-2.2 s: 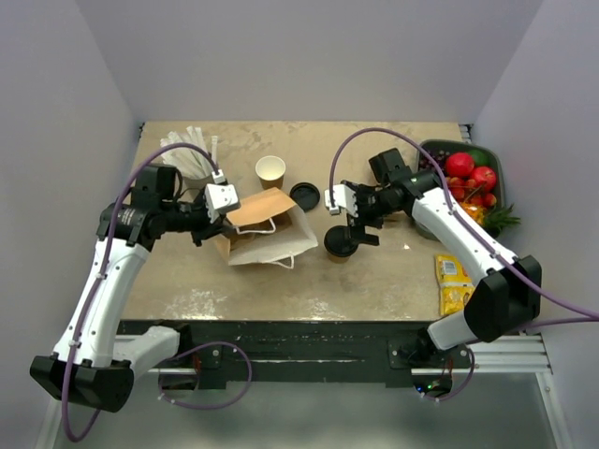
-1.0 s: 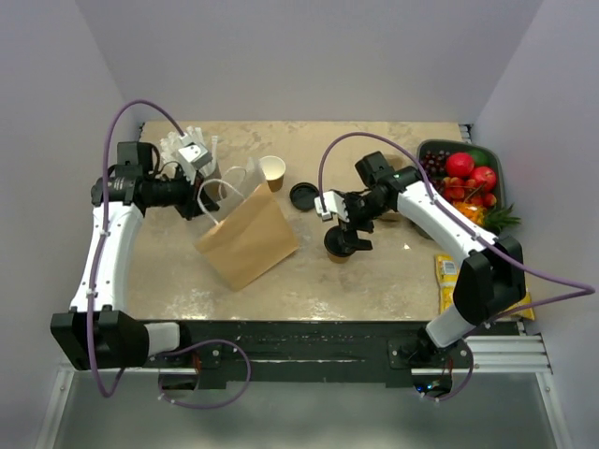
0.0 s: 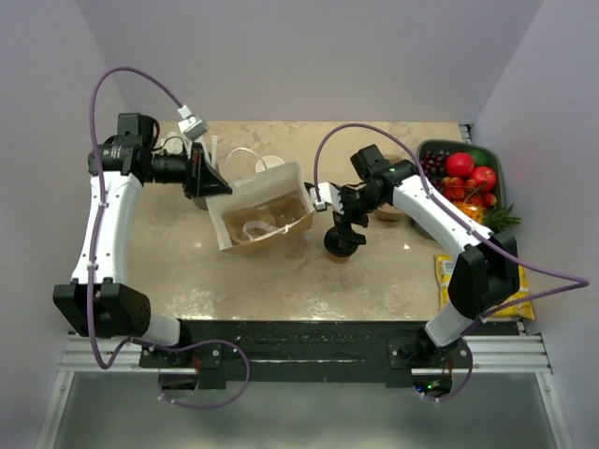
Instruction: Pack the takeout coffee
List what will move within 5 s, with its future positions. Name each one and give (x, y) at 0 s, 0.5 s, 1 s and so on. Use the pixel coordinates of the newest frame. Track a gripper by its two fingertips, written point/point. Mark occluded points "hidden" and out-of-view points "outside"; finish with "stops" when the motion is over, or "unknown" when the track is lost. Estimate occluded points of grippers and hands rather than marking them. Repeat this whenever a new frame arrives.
brown paper bag: (261, 209) (260, 195) (256, 210) (252, 216) (248, 222) (247, 223) (247, 223) (252, 220) (257, 220) (268, 211) (274, 212)
coffee cup with black lid: (340, 244) (340, 244) (340, 244) (340, 244) (340, 244) (340, 244) (340, 244) (340, 238) (337, 194) (330, 138) (346, 209)
robot's left gripper: (232, 189)/(232, 189) (233, 183)/(233, 183) (227, 201)/(227, 201) (229, 200)/(229, 200) (222, 207)/(222, 207) (222, 208)/(222, 208) (223, 207)/(223, 207) (229, 206)/(229, 206) (240, 211)/(240, 211) (241, 188)/(241, 188) (244, 190)/(244, 190)
robot's right gripper: (340, 245)/(334, 214) (340, 246)/(335, 216) (341, 247)/(336, 217) (343, 246)/(338, 214) (343, 250)/(337, 220) (344, 256)/(338, 226) (343, 253)/(337, 226) (344, 247)/(339, 220) (341, 205)/(341, 174) (332, 147)/(340, 108) (326, 168)/(334, 127)

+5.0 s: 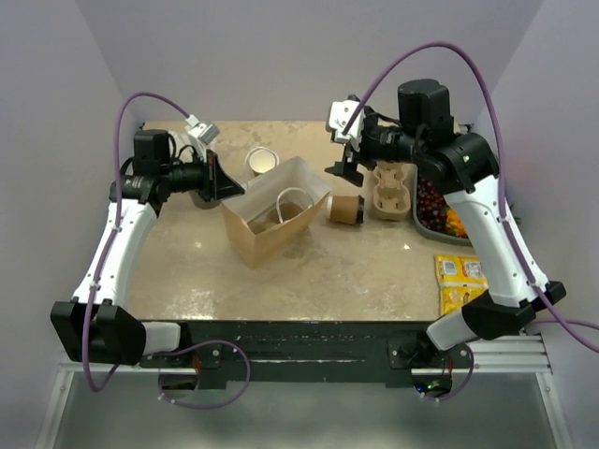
brown paper bag: (274, 212) (260, 211) (251, 212) stops
coffee cup with black lid: (346, 210) (332, 213) (331, 218) (330, 224) (326, 231) (324, 234) (322, 235) (322, 229) (326, 234) (327, 245) (328, 251)
robot's left gripper: (244, 190)/(244, 190) (237, 196)/(237, 196) (224, 196)/(227, 197) (224, 202)/(227, 204) (224, 203)/(227, 205) (224, 205)/(226, 206) (224, 206)/(226, 208) (224, 206)/(227, 207) (226, 201)/(229, 203) stops
robot's right gripper: (326, 168)/(334, 127) (352, 180)/(369, 154) (355, 211)/(359, 182) (359, 233)/(356, 204) (349, 242)/(346, 213) (344, 242)/(336, 216) (339, 238)/(334, 225) (336, 226)/(334, 218) (342, 238)/(342, 231) (337, 246)/(340, 242) (336, 245)/(341, 243)

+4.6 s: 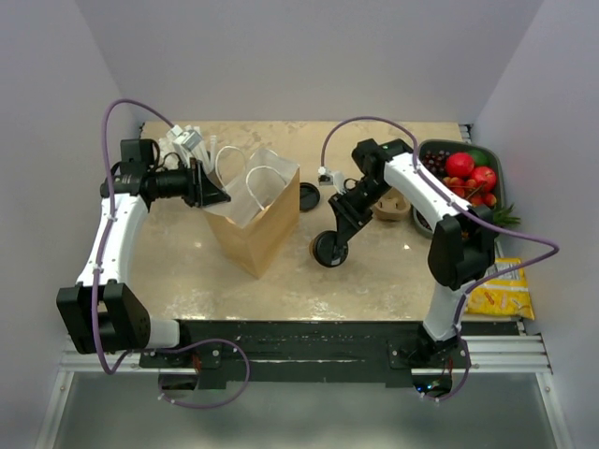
brown paper bag: (253, 214) (253, 215) (254, 215) (254, 216) (255, 217) (255, 217) (255, 217) (255, 217) (255, 217) (259, 219) (269, 217)
coffee cup with black lid: (328, 249) (328, 251) (322, 250) (324, 251) (324, 251) (323, 251) (323, 251) (322, 250) (321, 247) (323, 241) (331, 200)
robot's left gripper: (227, 196)/(230, 197) (227, 200)/(230, 201) (226, 202)/(230, 203) (226, 200)/(230, 202) (226, 200)/(230, 202) (226, 202)/(229, 203) (225, 201)/(229, 203) (226, 203)/(229, 204) (226, 203)/(229, 204) (231, 203)/(234, 205) (244, 201)/(244, 201)
robot's right gripper: (339, 244)/(343, 241) (335, 247)/(341, 246) (329, 243)/(343, 241) (339, 219)/(344, 191) (336, 252)/(319, 222) (338, 257)/(318, 231) (335, 256)/(315, 231) (334, 258)/(314, 234) (332, 253)/(315, 231) (333, 247)/(320, 223) (347, 205)/(346, 175)

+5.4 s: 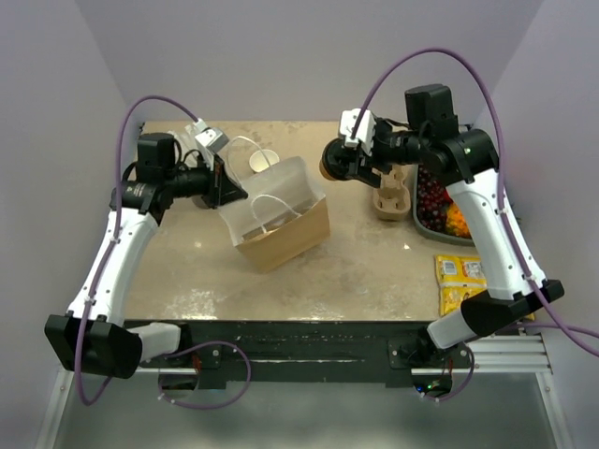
brown paper bag: (278, 215) (287, 211) (288, 198) (284, 194) (289, 211) (293, 220) (297, 226) (299, 230) (299, 227) (299, 223) (297, 223)
coffee cup with black lid: (338, 161) (335, 130) (318, 141) (310, 187) (313, 217) (307, 222) (296, 232) (289, 238) (283, 240) (280, 237) (278, 233)
robot's left gripper: (247, 193)/(247, 193) (257, 190)/(257, 190) (257, 176)/(257, 176) (260, 177)/(260, 177) (271, 205)/(271, 205) (277, 205)/(277, 205) (277, 204)/(277, 204) (280, 208)/(280, 208) (281, 206)/(281, 206) (276, 202)/(276, 202) (271, 195)/(271, 195)
robot's right gripper: (346, 173)/(351, 140) (343, 146)/(353, 109) (327, 156)/(333, 119) (318, 203)/(315, 168) (331, 238)/(323, 207) (318, 228)/(310, 197) (310, 242)/(300, 212) (301, 248)/(293, 219) (291, 247)/(285, 219) (287, 246)/(279, 219) (285, 244)/(279, 220)

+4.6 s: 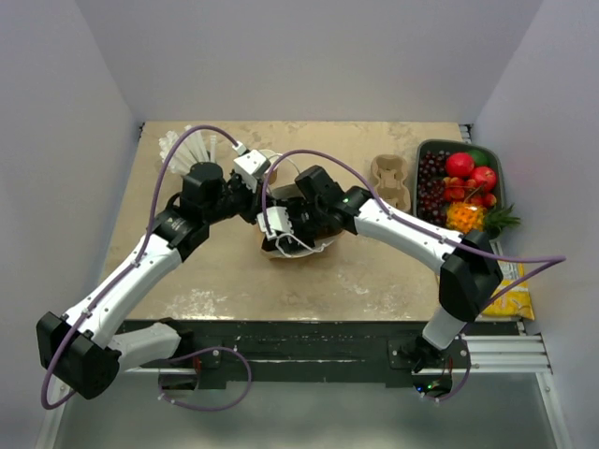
brown paper bag: (299, 223) (297, 223) (295, 224) (293, 229) (294, 234) (300, 231) (304, 234) (307, 236) (308, 238) (308, 244) (307, 250)
coffee cup with black lid: (280, 237) (277, 232) (276, 232) (276, 237) (276, 242) (280, 243) (283, 249) (284, 250) (285, 251) (285, 256) (284, 261)
robot's left gripper: (275, 200)/(275, 200) (271, 195)/(271, 195) (267, 192)/(269, 193) (268, 193)/(268, 193) (270, 199)/(270, 199) (275, 197)/(275, 197) (282, 209)/(282, 209) (284, 208)/(284, 208) (285, 206)/(285, 206) (287, 220)/(287, 220) (282, 222)/(282, 222)
robot's right gripper: (288, 245)/(280, 219) (284, 244)/(278, 220) (282, 247)/(277, 221) (280, 251)/(277, 225) (284, 262)/(281, 231) (288, 260)/(288, 227) (297, 258)/(298, 223) (293, 257)/(292, 220) (298, 253)/(295, 215) (313, 207)/(322, 161) (310, 159)/(335, 123)

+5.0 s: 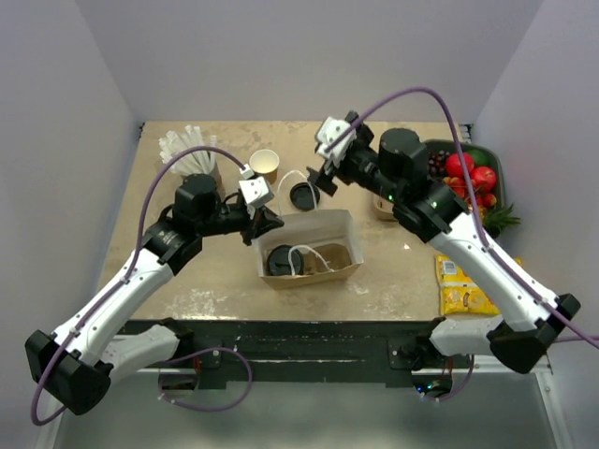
brown paper bag: (308, 249) (294, 263) (284, 238) stops
coffee cup with black lid: (285, 261) (271, 267) (265, 257) stops
white wrapped straw: (185, 166) (185, 166) (185, 166) hidden (185, 166) (185, 166) (185, 166) (185, 166) (186, 166) (194, 152) (218, 130)
robot's left gripper: (283, 222)/(283, 222) (273, 233)/(273, 233) (255, 212)/(255, 212) (241, 171)/(256, 193) (173, 136)/(189, 143) (172, 137)/(181, 139) (171, 145)/(181, 146) (175, 151)/(181, 152) (175, 157)/(177, 157) (168, 131)/(168, 131) (181, 118)/(181, 118)
robot's right gripper: (309, 166)/(332, 128) (310, 141)/(337, 114) (279, 132)/(296, 107) (281, 130)/(300, 108) (288, 114)/(309, 92) (294, 122)/(315, 102) (295, 120)/(317, 100) (295, 120)/(317, 100) (295, 120)/(317, 100) (296, 122)/(318, 102) (320, 105)/(350, 89)

